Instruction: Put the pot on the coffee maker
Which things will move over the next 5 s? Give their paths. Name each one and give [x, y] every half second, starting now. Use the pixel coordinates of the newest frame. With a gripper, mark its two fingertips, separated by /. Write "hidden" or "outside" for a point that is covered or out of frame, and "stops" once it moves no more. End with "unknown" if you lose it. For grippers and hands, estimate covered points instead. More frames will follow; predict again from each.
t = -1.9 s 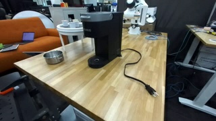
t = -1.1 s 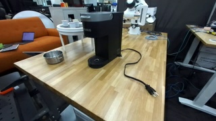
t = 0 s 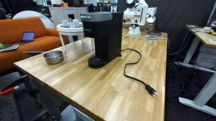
gripper: outside [63, 1]/outside [62, 6]/[56, 5] [62, 6]/[56, 6] [49, 13]/[46, 14] [45, 15]/[41, 16] [49, 16]/[43, 16] [50, 23]/[42, 22] [51, 23]/[43, 22] [49, 25]/[40, 23] [52, 39]/[43, 36]

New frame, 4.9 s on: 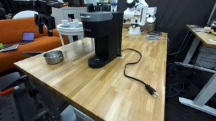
gripper: [51, 36]/[42, 34] [53, 41]/[44, 38] [53, 41]/[44, 38] [57, 42]/[46, 39] [59, 47]/[48, 45] [62, 50]/[49, 48] [64, 51]/[50, 50] [65, 52]/[51, 50] [65, 56]/[51, 54] [63, 57]/[51, 55] [60, 57]/[55, 57]

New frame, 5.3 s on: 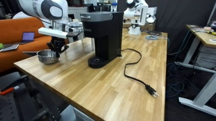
small steel pot: [48, 57] [51, 56] [54, 56] [53, 55] [53, 53] [54, 53] [54, 52] [48, 57] [47, 56] [51, 55] [56, 56]
gripper: [58, 57]/[57, 57] [59, 59]/[58, 59] [63, 57]/[63, 57] [58, 58]/[58, 57] [56, 56]/[56, 56] [56, 57]/[56, 56] [54, 56]/[54, 55] [46, 61]/[46, 60] [45, 59]/[45, 59] [47, 58]/[47, 58] [52, 61]/[52, 60]

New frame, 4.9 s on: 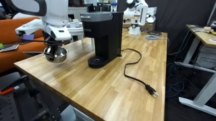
small steel pot: [55, 55] [58, 61] [62, 58] [62, 58] [65, 58] [68, 61] [70, 64] [73, 65] [79, 59] [83, 56] [85, 55]
gripper: [52, 60]/[52, 59] [52, 65]/[52, 65] [54, 62]/[55, 62] [54, 62]/[55, 62] [57, 61]/[58, 61] [57, 65]/[58, 64] [60, 70]/[61, 69] [63, 69]/[64, 68] [69, 63]/[70, 62] [74, 60]/[75, 59] [76, 57]/[77, 57]

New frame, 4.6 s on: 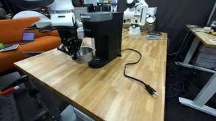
small steel pot: [83, 55] [86, 55] [88, 54] [90, 55] [91, 57] [93, 58] [93, 57] [91, 55] stops
gripper: [75, 59]/[76, 58] [77, 57]/[77, 57] [83, 58]/[83, 57] [85, 62]/[86, 61] [85, 62]/[85, 62] [86, 63]/[87, 62] [86, 61]/[86, 61] [83, 59]/[84, 58] [82, 59]/[85, 57] [82, 59]/[86, 57] [80, 60]/[85, 57]

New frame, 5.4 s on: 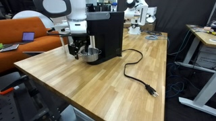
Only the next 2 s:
gripper: [78, 59]/[86, 52] [75, 58]/[83, 51] [72, 58]/[80, 50] [63, 57]/[72, 48] [48, 58]/[58, 50]

